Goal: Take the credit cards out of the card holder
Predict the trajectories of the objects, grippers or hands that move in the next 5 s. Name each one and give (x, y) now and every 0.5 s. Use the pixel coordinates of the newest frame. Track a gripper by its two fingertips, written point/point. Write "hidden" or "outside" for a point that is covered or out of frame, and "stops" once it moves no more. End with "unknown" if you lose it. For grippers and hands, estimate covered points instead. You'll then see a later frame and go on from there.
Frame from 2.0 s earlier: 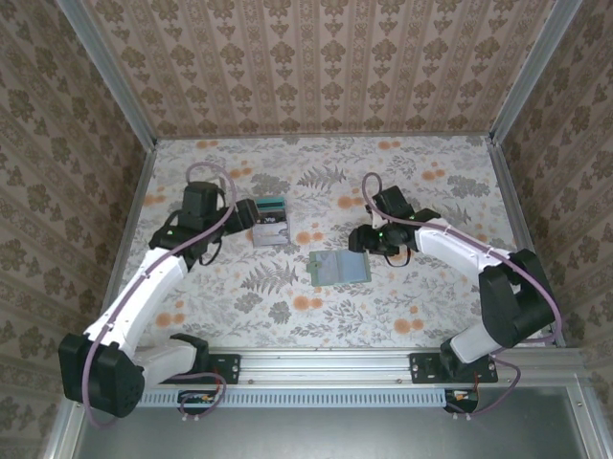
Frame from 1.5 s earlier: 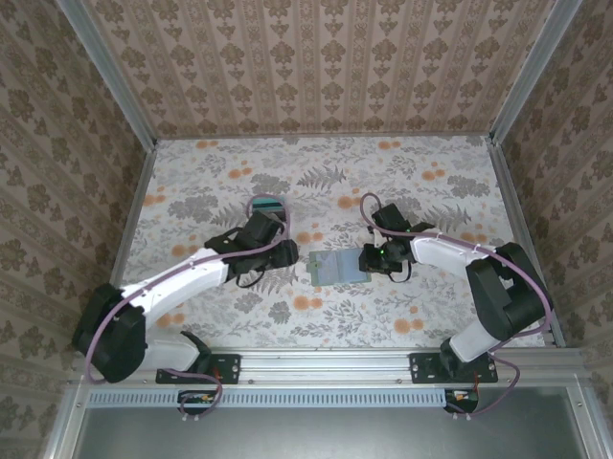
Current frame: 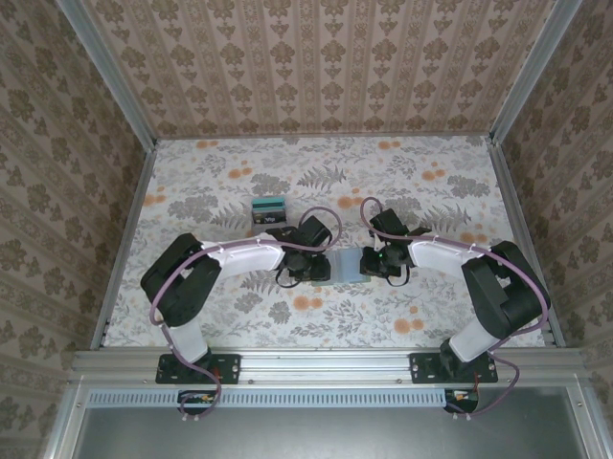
robot's left gripper: (315, 276)/(324, 276) (321, 276)/(333, 276) (328, 270)/(342, 270) (346, 260)/(356, 261) (335, 264)/(340, 265) (314, 271)/(314, 271) (314, 273)/(314, 273) stops
robot's right gripper: (363, 271)/(367, 272) (363, 271)/(367, 272) (362, 271)/(367, 272) (370, 266)/(377, 268) (368, 265)/(375, 267) (344, 265)/(348, 266) (336, 267)/(341, 267) (334, 269)/(339, 270) (333, 269)/(336, 270) (340, 269)/(341, 269) (342, 268)/(346, 269)

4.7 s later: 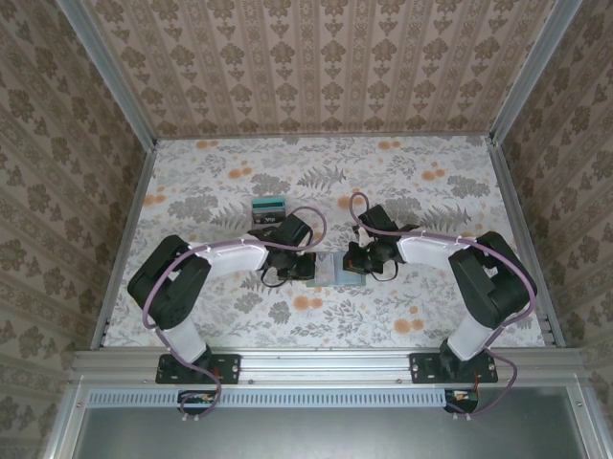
robot's right gripper: (344, 269)/(345, 269) (340, 267)/(345, 268) (334, 268)/(338, 269) (330, 269)/(334, 270) (333, 269)/(334, 269) (346, 270)/(346, 270) (336, 267)/(342, 269) (333, 268)/(338, 269) (332, 268)/(336, 270) (329, 268)/(334, 270) (330, 269)/(331, 269)

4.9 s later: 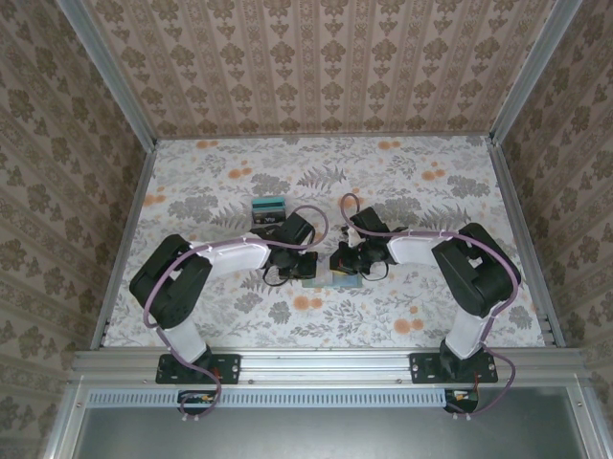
white patterned card: (324, 269) (332, 270) (347, 262) (341, 238) (334, 221) (332, 221) (325, 222) (308, 227) hidden (272, 230) (271, 231)
robot's left gripper: (311, 275)/(311, 275) (310, 275)/(311, 275) (309, 274)/(310, 274) (312, 227)/(320, 223) (319, 223)/(324, 218) (321, 217)/(323, 215) (319, 223)/(319, 223) (289, 225)/(289, 225) (262, 230)/(262, 230) stops
robot's right gripper: (329, 269)/(331, 270) (341, 268)/(342, 268) (355, 261)/(356, 261) (348, 237)/(349, 237) (340, 216)/(340, 216) (338, 215)/(339, 215) (336, 218)/(347, 226) (341, 220)/(362, 229) (349, 216)/(372, 223) (352, 219)/(376, 225) (353, 220)/(378, 226)

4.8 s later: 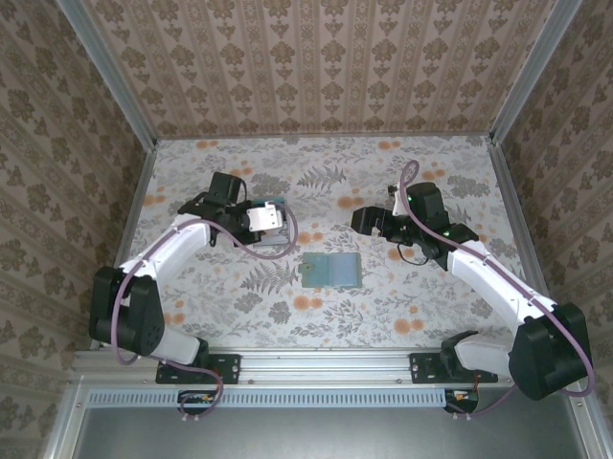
robot's left gripper: (264, 228)/(264, 228) (267, 229)/(267, 229) (266, 223)/(267, 231) (261, 198)/(271, 228) (214, 165)/(248, 180) (199, 191)/(233, 189) (232, 234)/(253, 226) (280, 267)/(295, 263) (304, 270)/(314, 268) (307, 271)/(316, 270) (307, 278)/(317, 277)
robot's right gripper: (353, 220)/(378, 226) (352, 221)/(377, 227) (352, 222)/(377, 229) (352, 221)/(377, 228) (343, 226)/(371, 228) (338, 243)/(370, 241) (360, 264)/(363, 264) (362, 274)/(362, 274) stops

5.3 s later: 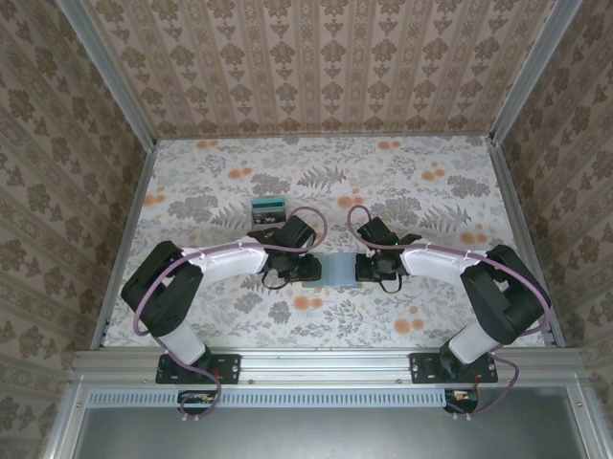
robot's left gripper: (306, 277)/(316, 276) (307, 278)/(317, 278) (312, 278)/(326, 277) (325, 272)/(338, 271) (338, 265)/(350, 265) (320, 267)/(324, 267) (311, 269)/(312, 269) (308, 275)/(309, 275) stops
robot's right gripper: (362, 275)/(362, 275) (362, 275)/(362, 275) (361, 275)/(362, 275) (361, 275)/(362, 275) (364, 274)/(364, 274) (352, 260)/(355, 260) (329, 266)/(332, 267) (327, 270)/(331, 271) (328, 271)/(328, 271) (335, 269)/(336, 270) (331, 269)/(336, 271)

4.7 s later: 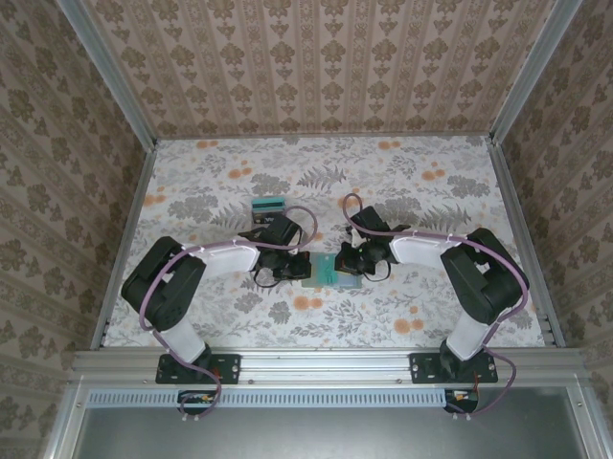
teal card: (327, 269) (330, 269) (335, 268) (348, 259) (343, 240) (332, 228) (320, 218) (316, 216) (316, 215) (310, 225) (279, 224)
robot's left gripper: (308, 275)/(308, 275) (308, 275)/(308, 275) (308, 275)/(308, 275) (304, 271)/(311, 270) (300, 233)/(310, 229) (304, 223)/(310, 218) (307, 220)/(312, 215) (305, 219)/(309, 214) (306, 215)/(306, 215) (302, 221)/(302, 221) (276, 220)/(276, 220)
robot's right gripper: (336, 269)/(338, 270) (331, 270)/(333, 270) (345, 269)/(346, 269) (358, 261)/(359, 261) (351, 239)/(351, 239) (333, 220)/(333, 220) (326, 218)/(327, 218) (324, 217)/(324, 217) (323, 217)/(324, 218) (318, 219)/(332, 226) (323, 221)/(343, 229)

